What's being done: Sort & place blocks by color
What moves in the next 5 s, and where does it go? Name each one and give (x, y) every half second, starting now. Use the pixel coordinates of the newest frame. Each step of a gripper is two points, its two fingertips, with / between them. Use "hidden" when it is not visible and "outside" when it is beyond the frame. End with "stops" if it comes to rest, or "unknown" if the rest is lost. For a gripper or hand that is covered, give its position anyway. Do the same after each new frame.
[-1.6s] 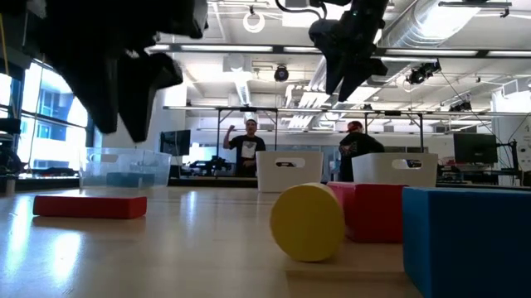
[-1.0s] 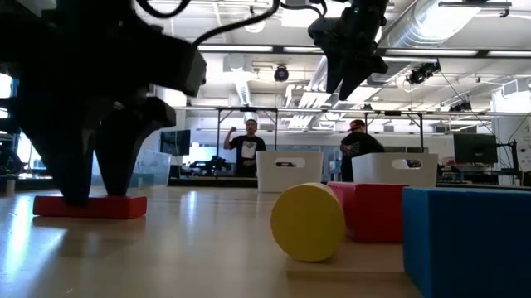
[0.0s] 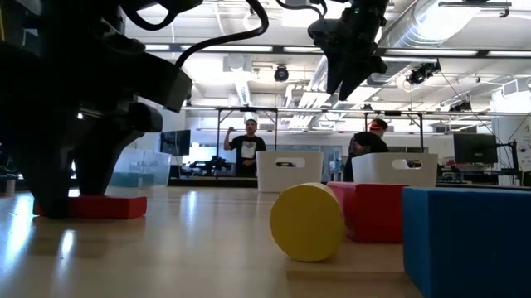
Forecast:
flat red block: (90, 206) (127, 186) (164, 166) (201, 146) (232, 135) (256, 119) (274, 99) (282, 91) (290, 83) (298, 82) (306, 92)
robot's left gripper: (80, 213)/(43, 223) (73, 215)/(57, 220) (130, 186)/(121, 188) (192, 152)/(188, 152) (225, 144)/(223, 145) (251, 127)/(249, 127) (272, 106)/(272, 107) (284, 94)/(285, 95) (290, 85)/(291, 86) (289, 84)/(292, 86) (282, 89)/(287, 92)
robot's right gripper: (331, 95)/(341, 100) (331, 95)/(341, 100) (331, 94)/(340, 100) (330, 92)/(339, 99) (320, 85)/(331, 95) (306, 75)/(318, 88) (290, 62)/(302, 77) (290, 63)/(303, 78) (298, 72)/(307, 81) (300, 76)/(304, 79) (307, 89)/(310, 91)

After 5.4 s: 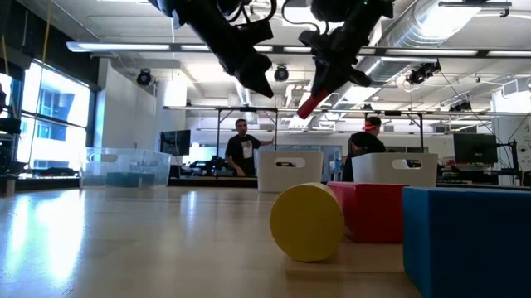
flat red block: (314, 99) (303, 112) (294, 133) (293, 152) hidden hidden hidden hidden hidden hidden hidden
robot's left gripper: (265, 90)/(272, 96) (251, 76)/(259, 82) (232, 62)/(242, 65) (224, 84)/(235, 82) (223, 89)/(233, 86) (216, 96)/(225, 93) (212, 100)/(220, 97) (214, 99)/(222, 95) (218, 96)/(225, 92) stops
robot's right gripper: (314, 98)/(316, 99) (304, 98)/(306, 99) (292, 133)/(294, 134) (294, 149)/(296, 150) (294, 149)/(301, 152) (288, 145)/(297, 151) (287, 118)/(298, 125) (326, 114)/(341, 121) (415, 111)/(428, 113) (513, 95)/(515, 93) outside

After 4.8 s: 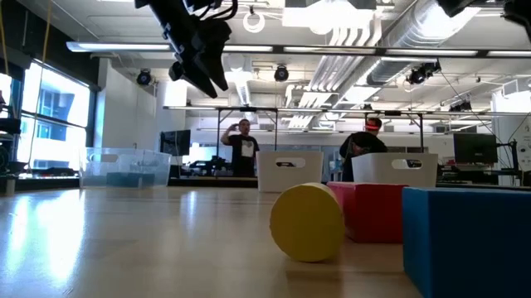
yellow rectangular block: hidden hidden hidden hidden hidden hidden hidden hidden (428, 140) (372, 116) (362, 109)
robot's left gripper: (216, 97)/(225, 90) (216, 97)/(226, 90) (216, 97)/(226, 90) (217, 97)/(226, 90) (216, 97)/(225, 91) (217, 97)/(225, 91) (223, 93)/(230, 88) (225, 92)/(232, 86) (232, 87)/(237, 83) stops
robot's right gripper: outside outside outside outside outside outside outside outside (413, 146)/(419, 148) (361, 116)/(365, 118) (351, 109)/(353, 110)

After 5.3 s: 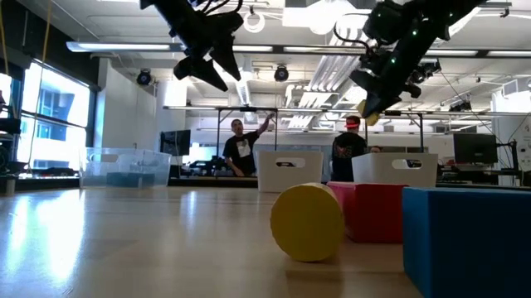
yellow rectangular block: (368, 113) (396, 133) (397, 156) hidden hidden hidden hidden hidden hidden hidden hidden
robot's left gripper: (227, 90)/(239, 81) (226, 91)/(240, 81) (229, 88)/(243, 78) (230, 88)/(243, 78) (230, 87)/(242, 79) (222, 93)/(233, 86) (221, 95)/(230, 87) (211, 99)/(219, 91) (204, 95)/(212, 84) (167, 97)/(174, 87) (160, 92)/(167, 80)
robot's right gripper: (364, 117)/(366, 117) (393, 139)/(395, 139) (395, 161)/(397, 160) (393, 162)/(400, 161) (380, 138)/(389, 138) (365, 123)/(375, 127) (342, 98)/(352, 107) (301, 29)/(309, 47) outside outside outside

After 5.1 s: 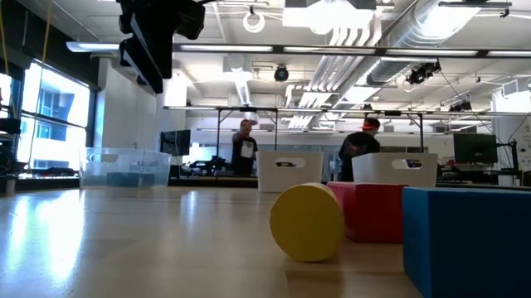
flat red block: hidden hidden hidden hidden hidden hidden hidden (521, 142) (441, 88) (382, 81) (333, 89)
robot's left gripper: (160, 92)/(166, 79) (159, 92)/(166, 78) (159, 92)/(166, 79) (159, 92)/(166, 79) (160, 92)/(168, 80) (160, 92)/(168, 80) (160, 92)/(168, 80) (161, 92)/(170, 80) (170, 92)/(182, 78) (204, 89)/(217, 72) (217, 89)/(229, 72)
robot's right gripper: outside outside/(410, 11) (481, 27)/(462, 62) outside/(507, 158) outside outside outside outside (460, 93)/(460, 100) (356, 82)/(362, 88) (322, 94)/(328, 97)

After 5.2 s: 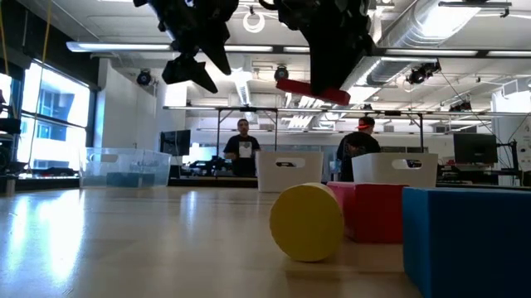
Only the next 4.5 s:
flat red block: (313, 92) (303, 92) (289, 71) (273, 61) (258, 51) (258, 51) (259, 51) (251, 62) (245, 73) (243, 79)
robot's left gripper: (217, 92)/(228, 76) (220, 90)/(233, 74) (229, 82)/(243, 63) (243, 66)/(257, 42) (245, 62)/(257, 41) (254, 51)/(258, 43) (255, 51)/(258, 47) (251, 60)/(253, 56) (241, 73)/(243, 70) (244, 76)/(246, 74)
robot's right gripper: (318, 98)/(324, 100) (312, 104)/(315, 105) (295, 78)/(298, 80) (277, 70)/(280, 72) (259, 58)/(264, 61) (261, 59)/(265, 62) (262, 61)/(267, 64) (259, 60)/(271, 64) (269, 54)/(282, 58) (276, 57)/(293, 62)

